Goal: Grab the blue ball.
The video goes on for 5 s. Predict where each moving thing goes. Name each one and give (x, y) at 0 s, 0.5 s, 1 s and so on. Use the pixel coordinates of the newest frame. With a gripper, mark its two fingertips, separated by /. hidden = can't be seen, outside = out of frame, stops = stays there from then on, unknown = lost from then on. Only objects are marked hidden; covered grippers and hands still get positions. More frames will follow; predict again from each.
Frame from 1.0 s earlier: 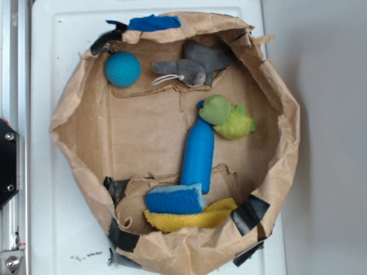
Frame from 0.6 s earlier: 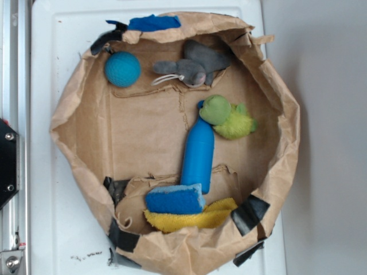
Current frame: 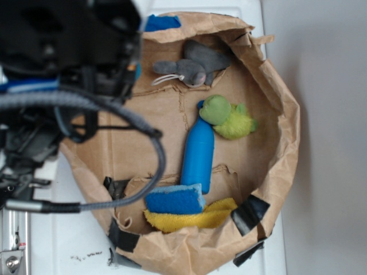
robot's right gripper: (65, 78)/(47, 162) (76, 74)/(61, 156) (149, 64)/(125, 136) (183, 55)/(148, 113) (170, 71)/(134, 119) (164, 71)/(127, 117) (169, 75)/(132, 120) (169, 82)/(136, 125) (158, 94)/(123, 136) (180, 102)/(148, 144) (171, 91)/(137, 129)

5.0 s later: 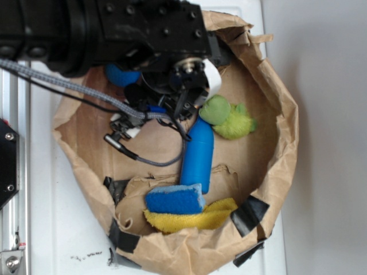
blue ball: (122, 69) (123, 68) (124, 65) hidden hidden hidden hidden hidden (112, 95) (118, 111) (135, 104)
robot's right gripper: (171, 91)/(137, 129) (170, 70)/(137, 109) (158, 66)/(123, 103) (142, 59)/(106, 95) (147, 65)/(115, 103) (153, 74)/(123, 111) (147, 84)/(128, 106) (145, 87)/(130, 105) (136, 99)/(122, 118) (143, 116)/(131, 145) (167, 90)/(169, 122)

